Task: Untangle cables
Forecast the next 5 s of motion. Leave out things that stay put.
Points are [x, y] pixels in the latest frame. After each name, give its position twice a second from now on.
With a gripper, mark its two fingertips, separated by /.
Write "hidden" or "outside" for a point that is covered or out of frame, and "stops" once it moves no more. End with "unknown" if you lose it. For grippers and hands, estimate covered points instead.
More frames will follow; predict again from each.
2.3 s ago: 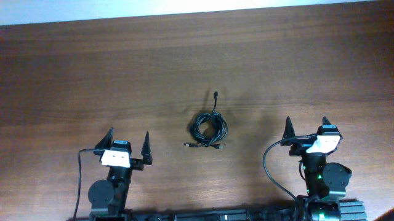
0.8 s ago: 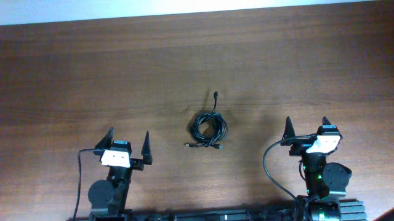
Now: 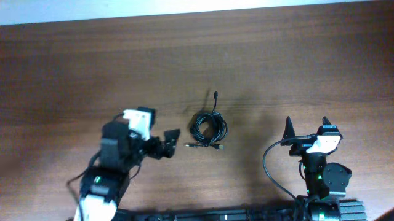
coiled black cable bundle: [209, 128] [209, 128] [209, 128] [207, 130] [197, 132] [179, 127] [164, 124] [161, 122] [163, 114] [165, 107] [167, 107]
robot's left gripper: [150, 124]/[177, 130] [178, 122]/[201, 122] [183, 126]/[210, 123] [189, 136]/[196, 132] [173, 135]/[174, 134] [151, 127]/[153, 126] [146, 119]/[168, 117] [135, 127]/[148, 125] [146, 125]/[146, 125] [155, 112]/[155, 112] [162, 117]/[162, 117]
robot's right gripper: [288, 118]/[321, 118] [288, 118]/[321, 118] [288, 118]/[321, 118] [288, 118]/[321, 118] [288, 118]/[321, 118] [288, 118]/[321, 118] [288, 118]/[321, 118] [288, 118]/[321, 118] [288, 118]/[321, 118] [265, 128]/[286, 118] [252, 116]/[265, 113]

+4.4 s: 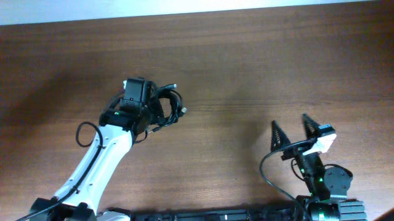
coiled black cable bundle: [164, 107] [167, 107] [177, 111] [188, 116] [200, 122] [193, 121] [202, 123] [212, 123] [210, 120] [205, 118] [198, 116]
robot's left gripper: [151, 111]/[151, 111] [161, 117]/[161, 116] [173, 120]/[173, 119] [179, 122]/[179, 122] [186, 126]/[186, 126] [186, 122]/[186, 122] [189, 122]/[189, 122] [183, 111]/[203, 122] [179, 120]/[206, 119] [190, 117]/[191, 117] [185, 111]/[186, 111]
robot's right gripper: [274, 121]/[302, 115] [261, 120]/[275, 117] [191, 135]/[198, 130] [186, 130]/[186, 130] [198, 122]/[198, 122] [205, 117]/[213, 116] [204, 108]/[216, 107] [217, 101]/[217, 101] [227, 93]/[227, 93] [220, 98]/[220, 98] [204, 115]/[204, 115]

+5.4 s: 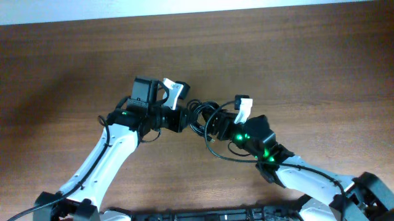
coiled black cable bundle: [203, 117] [191, 106] [197, 106] [198, 109] [198, 112] [199, 117] [197, 129] [191, 124] [179, 104] [177, 104] [186, 104]
robot's left gripper: [195, 117]/[195, 117] [178, 105]/[178, 105] [186, 105]/[186, 105] [180, 102]/[186, 102] [169, 94]/[177, 95] [169, 107]/[176, 109] [181, 114]/[191, 128] [177, 113]/[177, 113] [165, 103]/[165, 103] [162, 104]/[162, 103] [166, 105]/[167, 105]
robot's right gripper: [205, 112]/[214, 112] [213, 116]/[229, 118] [211, 113]/[220, 112] [215, 111]/[215, 111] [212, 113]/[212, 113] [218, 112]/[218, 111] [215, 124]/[215, 124] [211, 128]/[219, 116] [191, 131]/[194, 127] [192, 133]/[200, 129] [190, 126]/[197, 121]

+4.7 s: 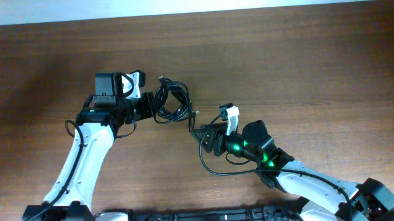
coiled black cable bundle: [174, 102] [194, 106] [197, 106] [195, 105] [198, 108] [202, 112] [200, 117] [196, 121] [192, 120] [188, 119] [185, 119]
robot's left gripper: [160, 103]/[161, 103] [183, 105]/[183, 105] [179, 103]/[179, 103] [178, 102]/[179, 102] [186, 105]/[187, 105] [212, 122]/[212, 123] [176, 108]/[176, 108] [172, 114]/[184, 119] [194, 106]/[195, 106] [175, 105]/[176, 105] [174, 116]/[175, 116]
robot's right gripper: [192, 132]/[200, 128] [191, 127]/[198, 123] [197, 119]/[202, 122] [217, 108]/[217, 108] [202, 121]/[204, 122] [213, 110]/[214, 110] [199, 112]/[213, 108] [210, 108]/[211, 108] [213, 108]/[215, 109] [221, 105]/[236, 111] [218, 100]/[236, 100]

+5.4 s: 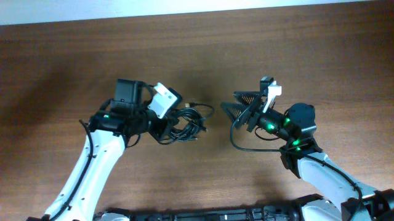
coiled black cable bundle: [185, 123] [195, 127] [198, 117] [191, 109] [178, 105] [176, 105] [174, 105] [167, 105] [174, 106] [183, 109] [187, 112]
robot's left gripper: [175, 119]/[176, 120] [189, 124]/[192, 128] [141, 109]/[171, 108] [174, 108]/[189, 110] [162, 101]/[164, 101] [162, 102]/[164, 102] [162, 102]/[164, 102] [157, 100]/[159, 101] [152, 100]/[154, 100] [184, 105]/[187, 106] [180, 105]/[182, 106]
robot's right gripper: [223, 104]/[235, 93] [205, 130]/[206, 130] [209, 121]/[209, 120] [206, 116]/[206, 116] [207, 120]/[216, 113] [199, 113]/[211, 101] [187, 121]/[189, 119] [182, 123]/[183, 122] [180, 116]/[181, 115] [189, 104]/[192, 103] [193, 109]/[202, 97]

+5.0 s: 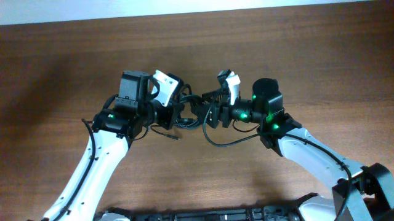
coiled black cable bundle: [187, 112] [196, 112] [196, 107] [190, 105] [180, 106] [183, 114] [191, 117] [195, 114] [194, 114] [198, 114] [199, 112]
robot's left gripper: [180, 105]/[182, 106] [161, 95]/[187, 107] [161, 116]/[186, 107] [180, 110]/[187, 107] [160, 103]/[161, 102] [170, 108]/[172, 109] [183, 117]/[184, 117] [185, 118]/[186, 118] [179, 113]/[180, 114] [189, 114]/[190, 115] [154, 106]/[174, 101]
robot's right gripper: [193, 109]/[202, 97] [195, 105]/[195, 105] [196, 101]/[196, 101] [194, 103]/[194, 103] [192, 101]/[198, 99] [194, 101]/[200, 98] [200, 89]/[207, 86] [243, 77]/[253, 78] [206, 107]/[220, 101] [198, 116]/[199, 115] [201, 109]/[201, 109]

